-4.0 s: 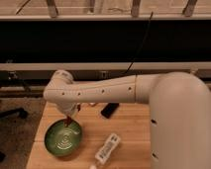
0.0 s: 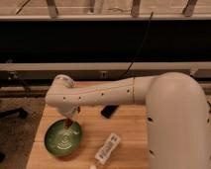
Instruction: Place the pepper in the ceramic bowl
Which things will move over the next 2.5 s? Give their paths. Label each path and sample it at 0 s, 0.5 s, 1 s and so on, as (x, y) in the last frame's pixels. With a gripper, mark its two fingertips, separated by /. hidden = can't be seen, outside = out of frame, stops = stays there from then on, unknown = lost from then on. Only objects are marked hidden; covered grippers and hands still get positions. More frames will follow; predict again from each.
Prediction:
dark red pepper: (68, 122) (69, 122) (68, 125) (66, 129) (64, 134) (63, 136)
robot gripper: (66, 120)/(73, 121) (66, 120)/(73, 121) (65, 120)/(74, 124) (63, 121)/(76, 127) (61, 122)/(77, 130) (60, 123)/(78, 132)

